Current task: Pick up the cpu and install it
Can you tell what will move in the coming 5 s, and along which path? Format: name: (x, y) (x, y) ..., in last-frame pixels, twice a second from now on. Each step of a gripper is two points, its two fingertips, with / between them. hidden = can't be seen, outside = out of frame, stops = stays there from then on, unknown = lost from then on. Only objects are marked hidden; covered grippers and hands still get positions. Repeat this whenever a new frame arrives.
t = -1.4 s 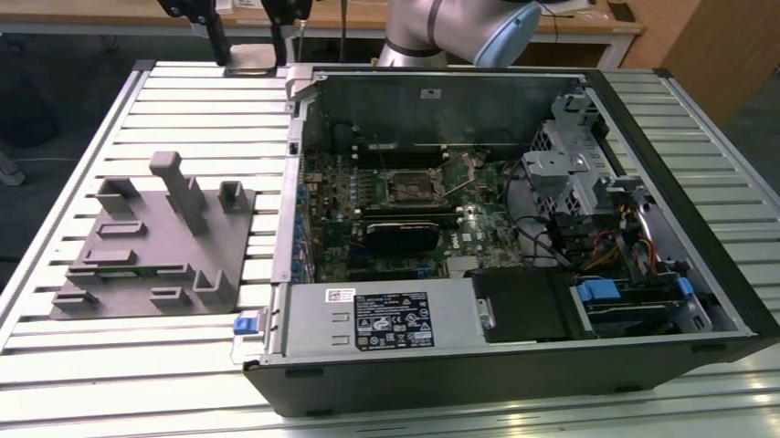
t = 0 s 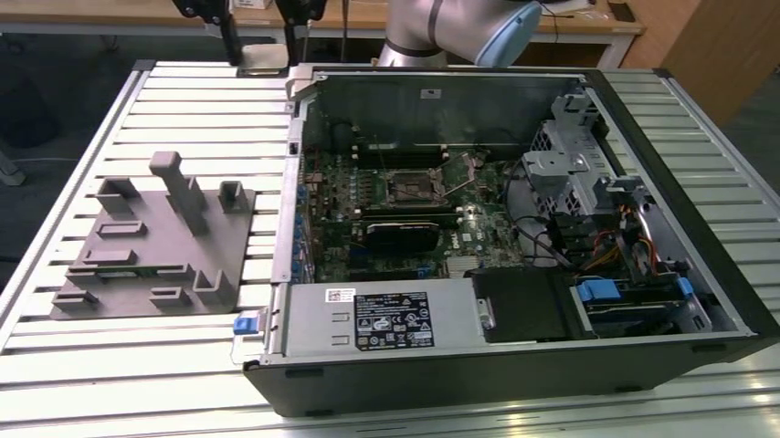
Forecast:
silver square CPU: (264, 58) (270, 58) (275, 58) (281, 58) (288, 58) (298, 56) (312, 53) (328, 51) (347, 50) (366, 49) (381, 48)
gripper: (293, 69)/(245, 69) (298, 70)/(249, 69) (303, 70)/(255, 69) (309, 69)/(260, 69) (315, 69)/(267, 69) (324, 67)/(276, 66) (337, 63)/(290, 62) (352, 61)/(307, 60) (371, 60)/(326, 60) (391, 60)/(346, 59) (403, 57)/(359, 57)

